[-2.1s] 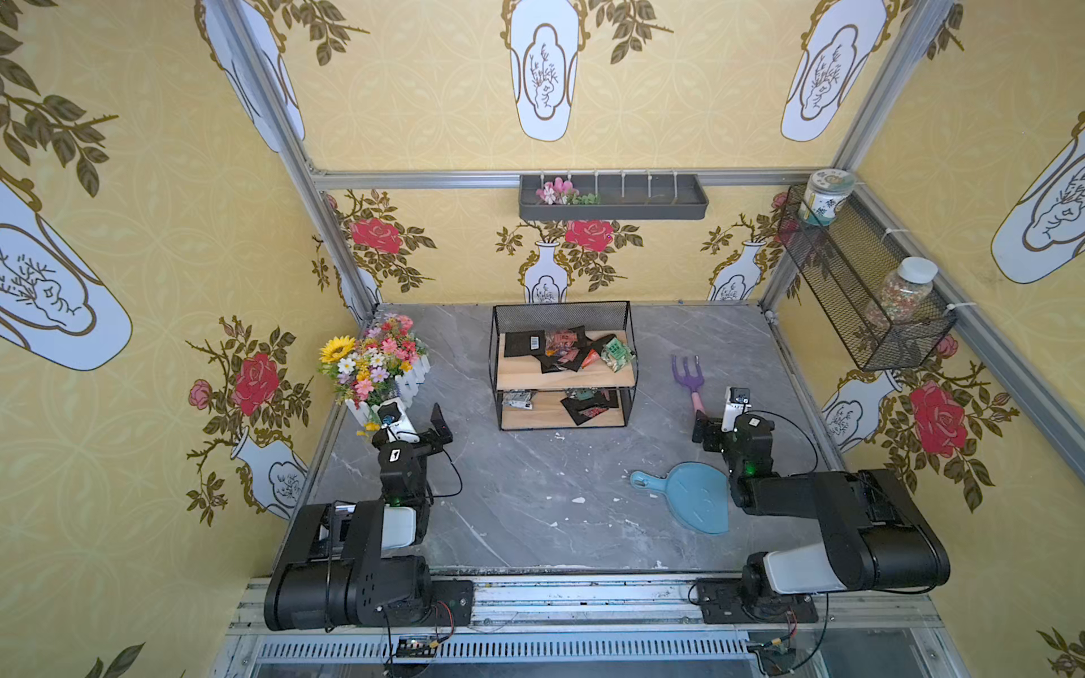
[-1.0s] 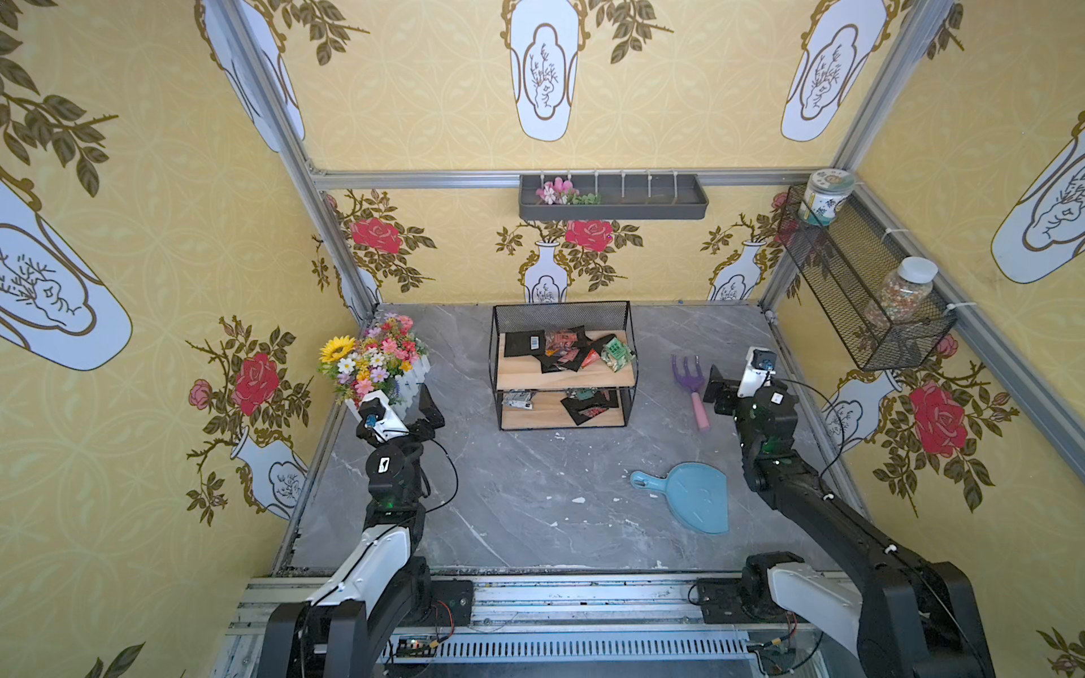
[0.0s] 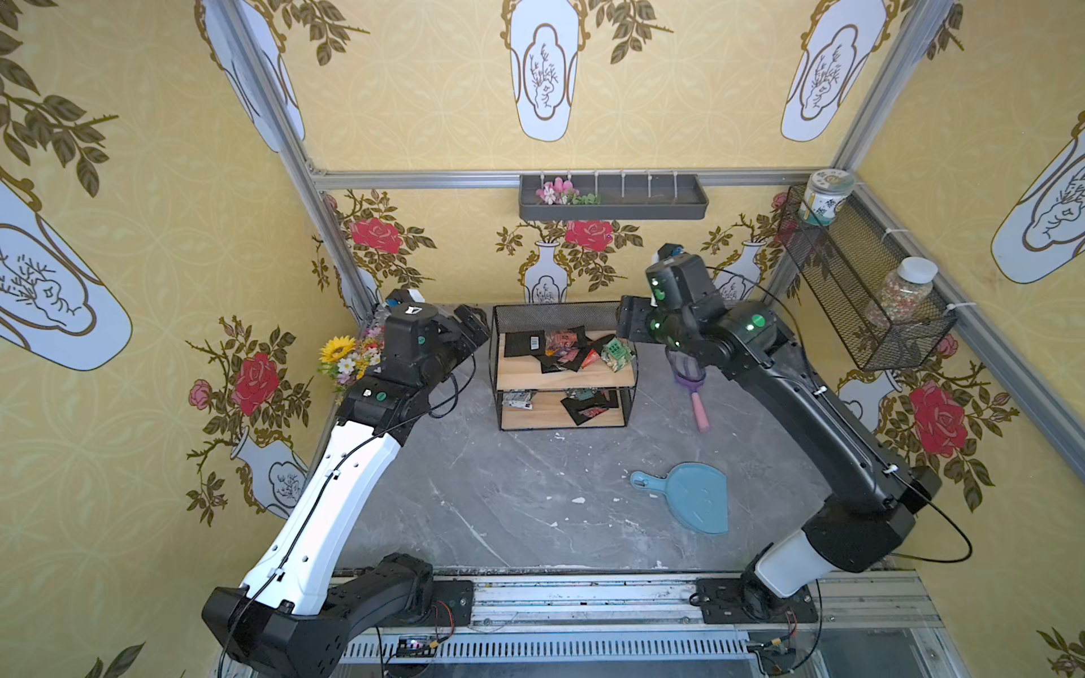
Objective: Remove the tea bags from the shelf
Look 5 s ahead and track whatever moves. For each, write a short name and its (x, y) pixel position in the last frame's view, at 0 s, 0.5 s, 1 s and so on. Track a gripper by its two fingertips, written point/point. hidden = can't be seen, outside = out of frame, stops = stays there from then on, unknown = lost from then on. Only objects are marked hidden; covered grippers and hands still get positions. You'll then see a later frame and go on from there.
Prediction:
left gripper: (463, 308)/(485, 315) (466, 331)/(488, 346) stops
right gripper: (621, 312)/(644, 307) (581, 334)/(598, 324) (574, 341)/(589, 331) (570, 340)/(582, 331) (571, 338)/(579, 332) (570, 336)/(575, 332) (570, 336)/(575, 332) (568, 336)/(573, 332) (571, 332)/(574, 328) (571, 325)/(574, 322) (569, 317)/(572, 313)

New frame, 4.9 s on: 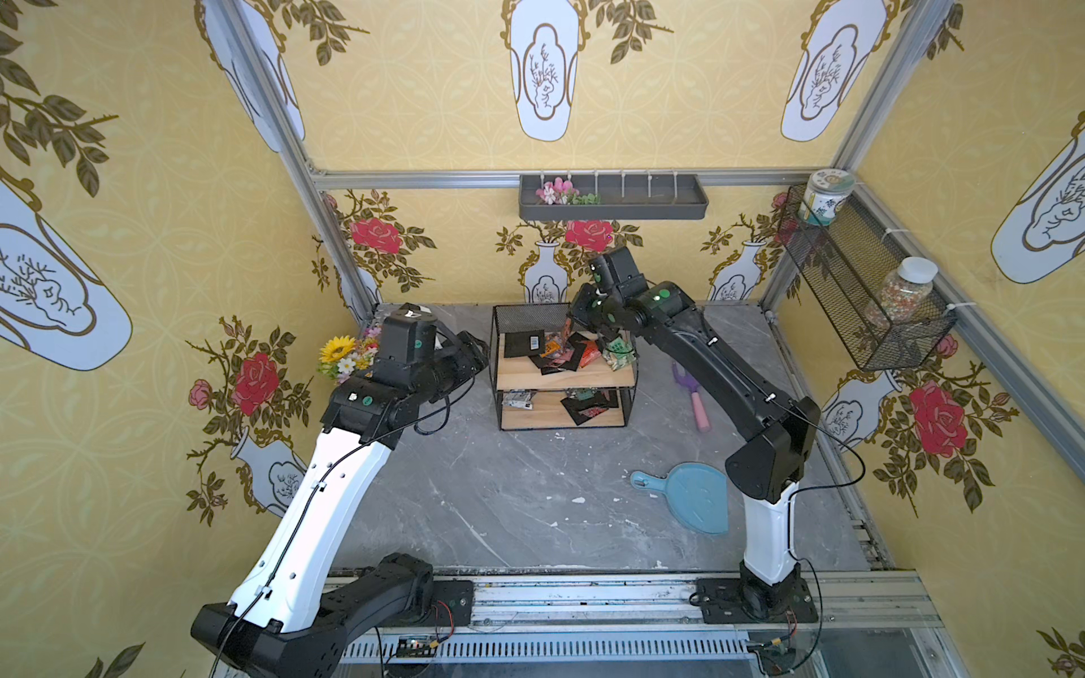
red-patterned tea bag: (566, 329) (561, 329) (556, 342) (514, 417) (495, 483) (481, 493) stops
left gripper: (464, 331)/(487, 346) (464, 331)/(487, 346) (463, 331)/(487, 344) (454, 334)/(480, 347) (444, 342)/(471, 353) (444, 345)/(471, 357) (445, 344)/(471, 356) (445, 342)/(471, 353) (446, 341)/(471, 351) (447, 343)/(473, 353) (456, 343)/(480, 356)
right gripper: (570, 317)/(573, 314) (566, 315)/(570, 312) (558, 325)/(561, 322) (522, 405)/(524, 400) (497, 471)/(498, 466) (504, 477)/(506, 459) (527, 439)/(533, 422) (553, 391)/(566, 378) (575, 353)/(592, 342) stops

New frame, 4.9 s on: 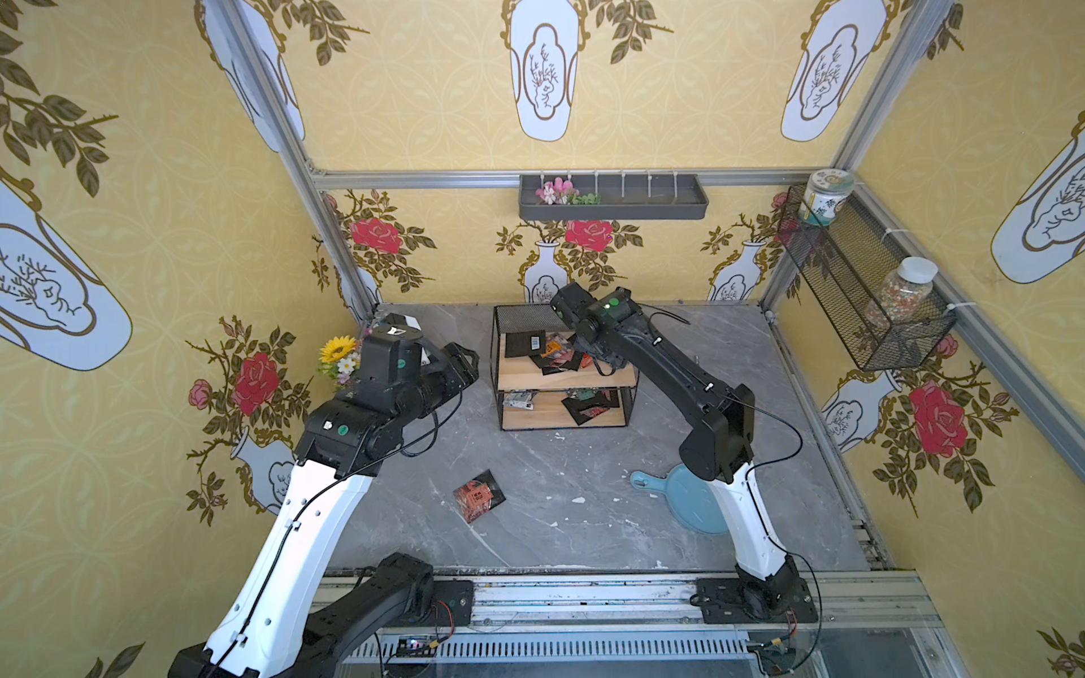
green-patterned tea bag: hidden hidden hidden hidden hidden hidden (549, 432) (513, 474) (501, 486) (492, 497) (492, 497)
left gripper: (453, 344)/(478, 356) (470, 339)/(490, 354) (488, 334)/(502, 353) (492, 342)/(504, 362) (495, 350)/(507, 370) (499, 359)/(510, 379) (502, 370)/(511, 389) stops
right gripper: (575, 346)/(592, 339) (582, 345)/(593, 339) (588, 344)/(593, 339) (582, 337)/(587, 333) (573, 371)/(577, 367) (562, 424)/(565, 421) (548, 442)/(551, 439) (512, 479)/(516, 475) (494, 495)/(499, 488) (494, 492)/(498, 480) (550, 418)/(546, 395)

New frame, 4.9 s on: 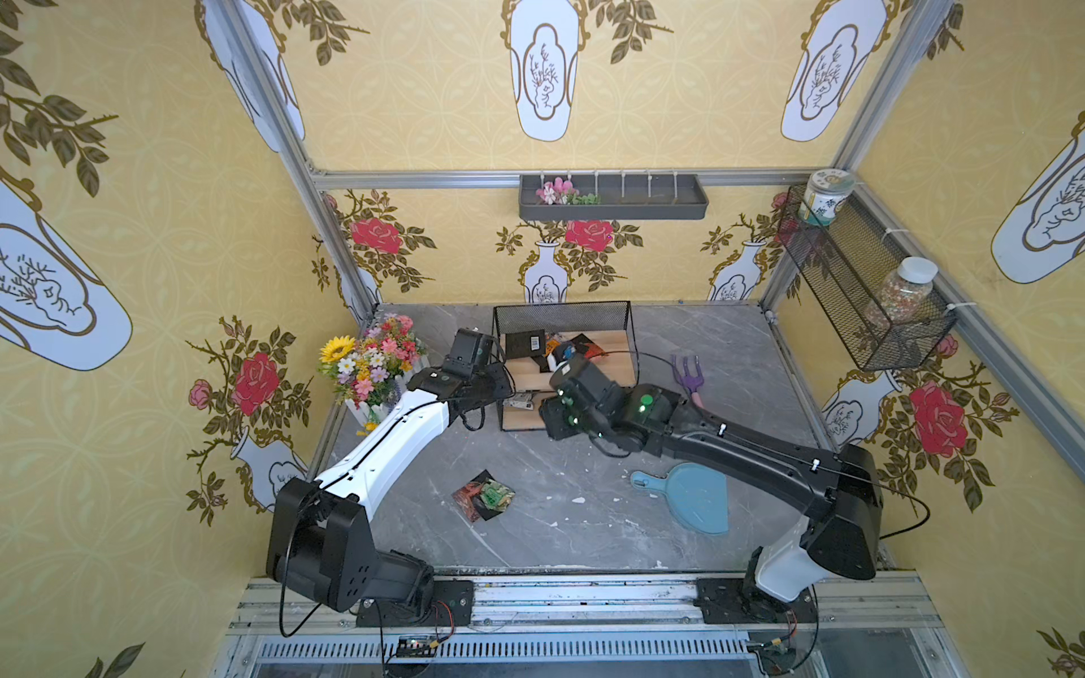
black tea bag with white label: (526, 342) (526, 342) (526, 342) (526, 342) (526, 342) (526, 342) (526, 342) (530, 349) (536, 348) (542, 339) (546, 332)
right gripper: (549, 432)/(544, 408) (551, 363)/(554, 344) (534, 353)/(542, 337) (529, 353)/(537, 337) (524, 353)/(532, 339) (526, 352)/(533, 342) (529, 351)/(534, 344) (536, 346)/(539, 341) (543, 338)/(546, 334) (550, 324)/(553, 320) (556, 315)/(559, 312)

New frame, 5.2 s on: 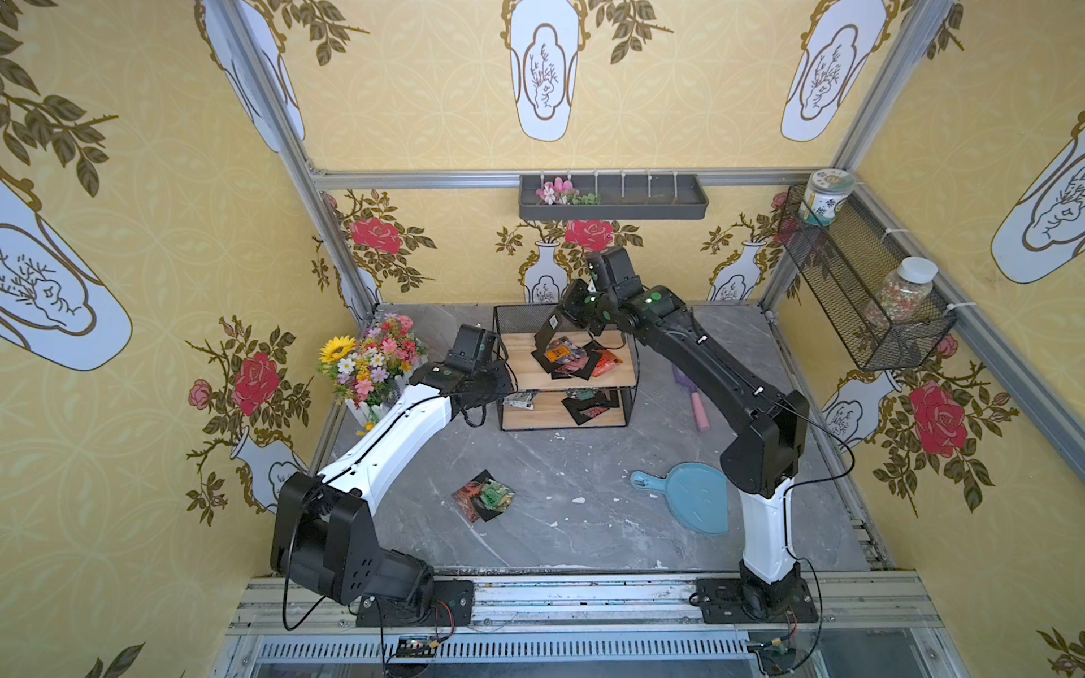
black tea bag with white label: (548, 331) (551, 347) (531, 434) (531, 497) stops
right gripper: (558, 314)/(561, 310) (563, 331)/(566, 327) (537, 408)/(541, 405) (536, 473)/(539, 470) (536, 473)/(539, 468) (539, 460)/(537, 443) (551, 411)/(549, 390) (551, 370)/(551, 351) (545, 369)/(548, 351) stops

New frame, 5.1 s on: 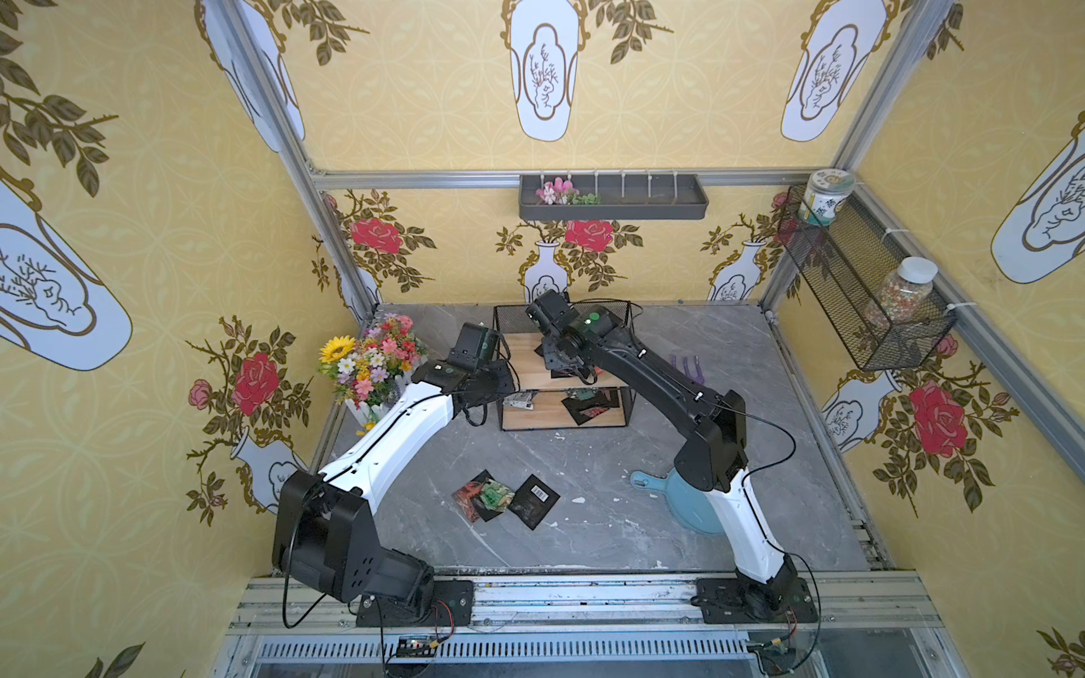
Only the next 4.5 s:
orange-patterned tea bag: (556, 351) (557, 347) (551, 335) (544, 350) (545, 446) (514, 471) (495, 471) stops
right gripper: (546, 359)/(549, 354) (547, 355)/(551, 350) (546, 346)/(549, 341) (546, 363)/(550, 358) (547, 456)/(551, 451) (512, 481)/(515, 476) (498, 483)/(500, 475) (504, 480)/(495, 459) (534, 440)/(528, 416) (558, 371)/(558, 348)

